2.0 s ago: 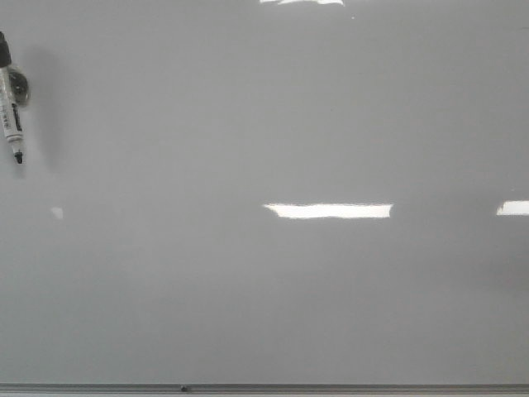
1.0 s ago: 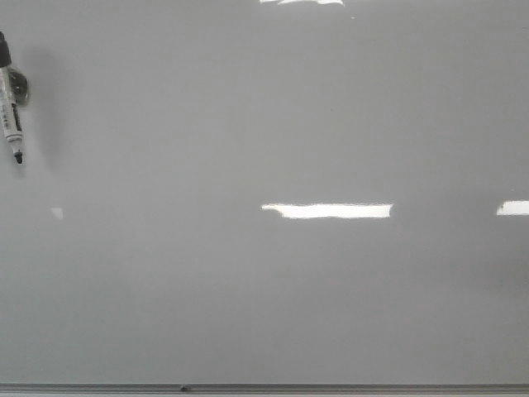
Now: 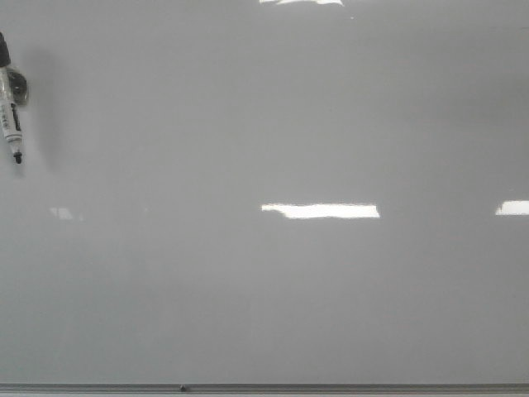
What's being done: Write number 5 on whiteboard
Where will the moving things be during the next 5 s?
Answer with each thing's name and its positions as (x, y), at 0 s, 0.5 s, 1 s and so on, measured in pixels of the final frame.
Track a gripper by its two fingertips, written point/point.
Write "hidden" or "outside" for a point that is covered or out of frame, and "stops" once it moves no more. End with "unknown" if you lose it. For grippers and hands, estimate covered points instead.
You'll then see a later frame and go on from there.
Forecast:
black-capped whiteboard marker with taped magnet: (10, 94) (10, 94) (10, 94) (10, 94) (10, 94) (7, 89) (2, 64) (2, 34) (95, 60) (247, 113) (278, 124)
left gripper: outside outside outside outside (30, 122)/(3, 121) (20, 124)/(2, 123) (6, 90)/(0, 91) outside (71, 113)/(77, 99) (208, 171)/(220, 153) (241, 179)/(257, 160)
right gripper: outside outside outside outside outside outside outside outside outside (415, 97)/(387, 54) (364, 104)/(339, 72)

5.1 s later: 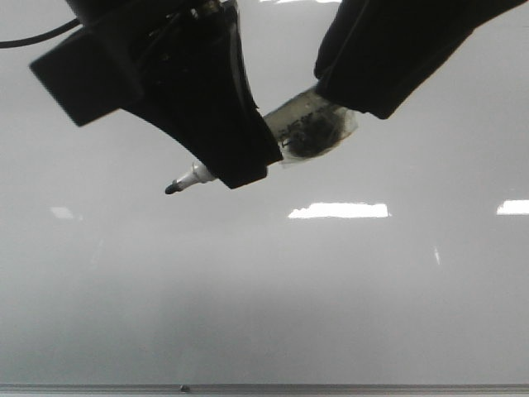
black-capped whiteboard marker with taped magnet: (286, 127) (295, 122) (485, 21) (469, 22) (453, 23) (426, 37) (387, 78) (388, 94) (390, 107) (387, 105) (384, 98)
left gripper: (250, 181)/(266, 162) (220, 178)/(241, 157) (10, 63)/(24, 39) (8, 47)/(18, 26) (6, 32)/(13, 12) (5, 23)/(10, 4) stops
right gripper: (351, 106)/(326, 76) (360, 106)/(334, 76) outside outside outside (459, 50)/(449, 26) (413, 93)/(405, 74) (414, 117)/(414, 99) (415, 137)/(424, 120) (410, 137)/(421, 120) (403, 132)/(416, 116)

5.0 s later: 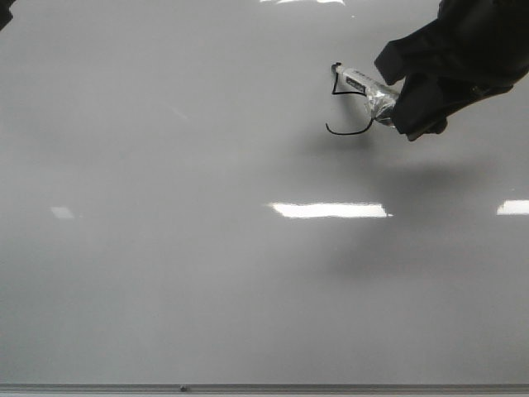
black-capped whiteboard marker with taped magnet: (384, 98) (416, 73) (407, 99) (384, 152) (341, 135) (306, 122) hidden hidden hidden hidden hidden
left gripper: (7, 24)/(11, 5) (7, 24)/(11, 5) outside (314, 241)/(364, 184) (276, 190)/(313, 149) (246, 147)/(271, 121) outside outside outside (9, 92)/(0, 92) (10, 108)/(0, 108)
right gripper: (403, 131)/(416, 116) (436, 109)/(446, 93) (483, 157)/(478, 95) (496, 207)/(479, 132) (513, 145)/(507, 96) (527, 95)/(527, 66) outside outside outside outside outside

